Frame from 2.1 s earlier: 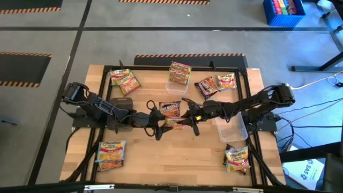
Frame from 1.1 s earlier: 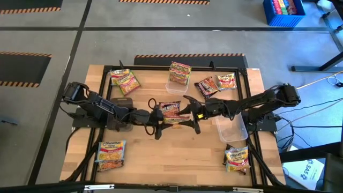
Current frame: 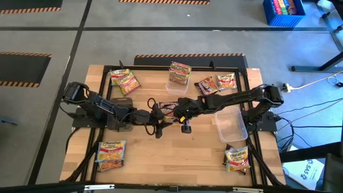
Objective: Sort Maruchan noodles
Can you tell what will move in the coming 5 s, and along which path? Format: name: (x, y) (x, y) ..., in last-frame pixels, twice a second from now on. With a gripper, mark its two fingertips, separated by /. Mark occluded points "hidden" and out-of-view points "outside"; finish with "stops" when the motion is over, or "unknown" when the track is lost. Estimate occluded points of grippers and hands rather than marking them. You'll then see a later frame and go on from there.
green Maruchan noodle packet: (175, 117) (175, 108) (175, 72) (176, 73) (175, 75) (177, 80) (177, 83) stops
robot's left gripper: (171, 117)/(173, 123) (160, 118)/(162, 126) (161, 119)/(163, 127) (161, 119)/(163, 127) (161, 119)/(163, 127) (161, 119)/(163, 127) (161, 119)/(163, 127) (161, 120)/(163, 128) (165, 115)/(167, 123) (148, 88)/(152, 95) (124, 74)/(130, 78)
robot's right gripper: (174, 122)/(174, 120) (177, 108)/(177, 107) (181, 74)/(181, 73) (181, 68)/(181, 67) (179, 76)/(180, 75) (179, 80)/(179, 79) (179, 83)/(179, 81) (180, 83)/(182, 77) (189, 92)/(191, 86) (189, 112)/(189, 105) (186, 120)/(187, 113)

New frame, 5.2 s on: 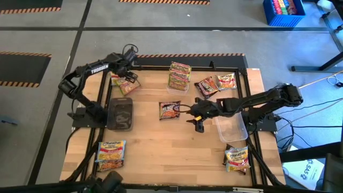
green Maruchan noodle packet: (128, 84) (135, 89) (137, 91) (141, 96) (145, 102) (148, 113) (153, 129) (162, 140) (168, 142) (168, 140) (168, 138)
robot's left gripper: (121, 75)/(128, 78) (129, 83)/(135, 86) (139, 89)/(144, 93) (141, 92)/(146, 96) (147, 100)/(151, 105) (147, 111)/(152, 116) (148, 127)/(152, 133) (164, 138)/(164, 146) (165, 137)/(165, 145) (161, 140)/(161, 148) (162, 137)/(162, 145)
robot's right gripper: (186, 121)/(187, 114) (186, 120)/(187, 113) (186, 119)/(186, 112) (185, 119)/(186, 112) (186, 119)/(186, 112) (186, 119)/(186, 112) (186, 119)/(187, 112) (186, 120)/(187, 113) (182, 121)/(183, 114) (176, 131)/(179, 124) (174, 137)/(177, 132)

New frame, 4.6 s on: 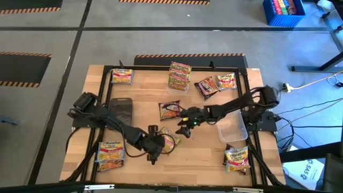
green Maruchan noodle packet: (168, 139) (168, 137) (167, 138) (166, 138) (165, 137) (165, 136) (166, 137) (168, 140) (171, 137) (175, 122) (179, 93)
robot's left gripper: (161, 139)/(161, 147) (162, 137)/(162, 145) (163, 137)/(163, 145) (163, 137)/(164, 145) (163, 135)/(163, 144) (157, 139)/(158, 148) (158, 140)/(160, 148) (161, 138)/(163, 146) (158, 139)/(158, 147) (156, 134)/(156, 142) (157, 129)/(157, 137)
robot's right gripper: (175, 133)/(178, 126) (174, 138)/(177, 132) (169, 140)/(171, 134) (167, 140)/(168, 135) (167, 138)/(169, 132) (168, 132)/(170, 126) (169, 137)/(171, 131) (167, 143)/(169, 137) (169, 140)/(169, 139) (177, 125)/(177, 122) (180, 93)/(180, 89)

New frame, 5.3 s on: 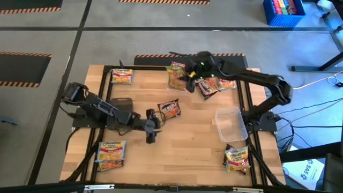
green Maruchan noodle packet: (177, 78) (178, 81) (179, 82) (183, 85) stops
dark red spicy noodle packet: (169, 110) (169, 110) (169, 110) (169, 110) (169, 110) (169, 110) (169, 110) (170, 110) (169, 115) (168, 123) (169, 124)
robot's left gripper: (162, 123)/(162, 131) (161, 116)/(162, 123) (161, 117)/(162, 124) (162, 117)/(163, 124) (162, 117)/(163, 124) (162, 117)/(163, 124) (162, 116)/(164, 124) (162, 114)/(164, 121) (159, 112)/(162, 118) (158, 108)/(162, 114) (160, 128)/(162, 135)
robot's right gripper: (179, 78)/(179, 75) (178, 83)/(179, 80) (181, 85)/(181, 82) (184, 90)/(184, 87) (182, 90)/(183, 87) (184, 89)/(185, 82) (188, 98)/(189, 91) (176, 110)/(177, 103) (177, 116)/(178, 109) (177, 132)/(177, 125) (175, 116)/(177, 108)

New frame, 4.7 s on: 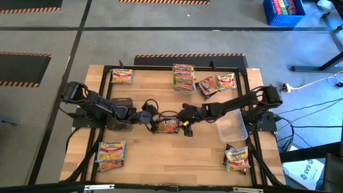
robot's left gripper: (161, 115)/(164, 121) (159, 127)/(161, 134) (159, 116)/(162, 123) (162, 120)/(164, 127) (163, 119)/(165, 126) (163, 121)/(164, 128) (163, 122)/(165, 129) (160, 125)/(161, 132) (163, 122)/(165, 129) (164, 123)/(165, 129) (164, 125)/(165, 132)
robot's right gripper: (176, 127)/(176, 119) (176, 119)/(177, 112) (180, 127)/(180, 120) (183, 124)/(184, 120) (180, 125)/(184, 121) (177, 122)/(182, 120) (174, 120)/(178, 117) (174, 121)/(178, 118) (173, 121)/(177, 118) (171, 123)/(175, 120) (169, 122)/(172, 118)

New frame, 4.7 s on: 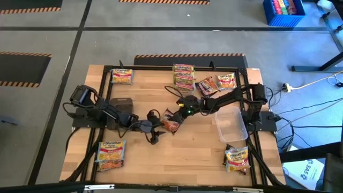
dark red spicy noodle packet: (171, 121) (172, 121) (172, 121) (171, 121) (170, 121) (170, 121) (176, 119) (197, 113) (216, 110) (219, 110) (222, 110)
robot's left gripper: (164, 124)/(165, 130) (163, 125)/(165, 132) (163, 124)/(165, 131) (163, 124)/(165, 131) (163, 124)/(165, 131) (164, 123)/(166, 130) (160, 121)/(162, 128) (161, 119)/(162, 126) (161, 115)/(163, 122) stops
robot's right gripper: (168, 121)/(172, 118) (169, 119)/(173, 114) (173, 115)/(178, 110) (170, 123)/(174, 119) (169, 123)/(173, 119) (170, 122)/(171, 120) (176, 122)/(176, 120) (200, 117)/(200, 114) (227, 112)/(227, 109) (233, 113)/(233, 110) (223, 112)/(222, 109)

